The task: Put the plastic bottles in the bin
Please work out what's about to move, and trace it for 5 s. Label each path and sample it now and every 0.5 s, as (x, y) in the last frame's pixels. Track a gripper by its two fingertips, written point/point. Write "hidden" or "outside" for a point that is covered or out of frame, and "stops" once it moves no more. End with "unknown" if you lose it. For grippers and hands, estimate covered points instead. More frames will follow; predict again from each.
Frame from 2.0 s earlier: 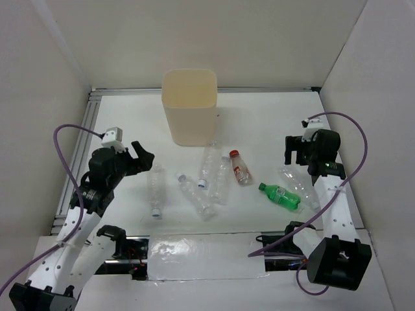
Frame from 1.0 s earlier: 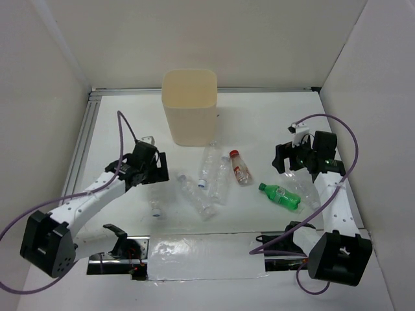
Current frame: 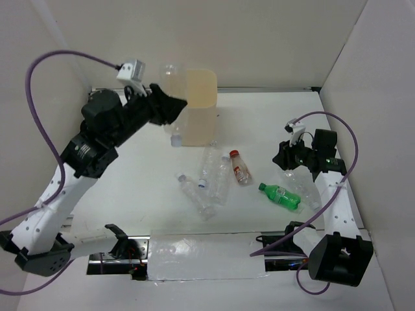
clear bottle with blue-white cap: (174, 104) (200, 67) (198, 64) hidden (202, 108) stops
clear bottle with white cap: (299, 186) (299, 186) (299, 186) (299, 186) (299, 186) (300, 150) (230, 76) (190, 97) (185, 103) (185, 104) hidden
clear bottle with white cap: (196, 196) (196, 196) (196, 196) (196, 196) (196, 196) (196, 196) (196, 196) (196, 196) (195, 196) (189, 196) (187, 108)
robot's left gripper: (176, 99)/(188, 101) (194, 64)/(208, 64) (184, 72)/(207, 72) (167, 78)/(194, 80) (169, 183)/(190, 184) (174, 201)/(194, 195) (181, 205)/(200, 201) (180, 199)/(199, 194) (183, 197)/(203, 192) (184, 205)/(195, 203) (187, 113)/(199, 111)
robot's right gripper: (273, 159)/(279, 155) (272, 158)/(280, 153) (274, 156)/(292, 148) (282, 152)/(302, 149) (281, 181)/(296, 173) (283, 150)/(291, 144) (213, 68)/(219, 55) (168, 84)/(176, 66) (228, 66)/(244, 51) (274, 145)/(280, 140) (271, 180)/(281, 165)

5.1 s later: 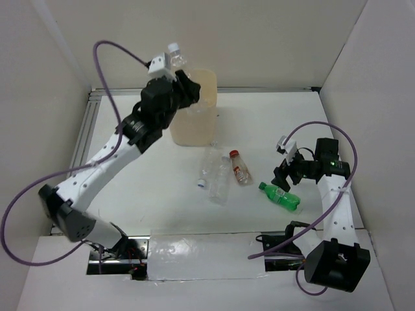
clear bottle with white cap: (187, 78) (197, 80) (200, 104) (200, 104) (200, 104) (200, 104) (199, 99) stops
clear bottle with blue-white cap: (208, 165) (208, 165) (208, 165) (208, 165) (208, 165) (208, 165) (208, 165) (217, 142) (211, 105) (195, 78) (198, 97)
green bottle: (281, 196) (281, 196) (281, 196) (281, 197) (275, 96) (194, 70) (182, 104) (182, 104) (182, 104) hidden (182, 104)
robot's left gripper: (186, 88)/(199, 85) (183, 80)/(204, 76) (189, 86)/(213, 88) (188, 166)/(208, 176) (191, 162)/(211, 169) (192, 164)/(212, 170) (195, 169)/(214, 175) (201, 170)/(211, 175) (208, 110)/(222, 113) (181, 84)/(196, 82) (176, 87)/(200, 86)
robot's right gripper: (272, 181)/(282, 165) (274, 186)/(285, 168) (272, 205)/(278, 187) (273, 205)/(277, 194) (268, 90)/(279, 75) (178, 74)/(184, 62) (200, 65)/(213, 52) (258, 126)/(261, 123) (254, 160)/(266, 152) (247, 165)/(259, 156) (235, 174)/(249, 165)

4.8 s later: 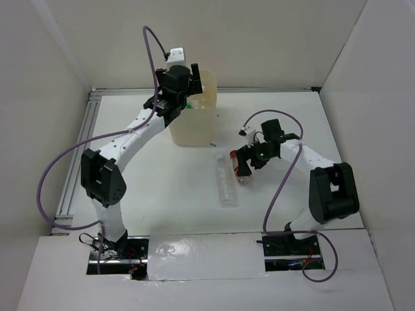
clear bottle with white cap: (225, 181) (225, 180) (225, 181) (225, 181) (226, 181) (231, 177) (235, 161) (210, 96) (191, 86) (184, 86) (184, 89)
small red-capped bottle: (240, 168) (244, 162) (231, 95) (199, 75) (193, 92) stops
robot's left gripper: (173, 83)/(196, 80) (191, 153)/(213, 159) (193, 194)/(214, 200) (198, 197)/(218, 202) (214, 194)/(235, 198) (217, 193)/(238, 194) (214, 190)/(230, 192) (192, 110)/(209, 108) (188, 102)/(202, 95) (179, 104)/(189, 91) (185, 105)/(197, 86)
robot's right gripper: (238, 175)/(250, 165) (236, 169)/(247, 163) (230, 86)/(241, 77) (175, 82)/(182, 72) (194, 75)/(209, 61) (267, 120)/(285, 111) (274, 147)/(285, 140) (274, 160)/(277, 157) stops

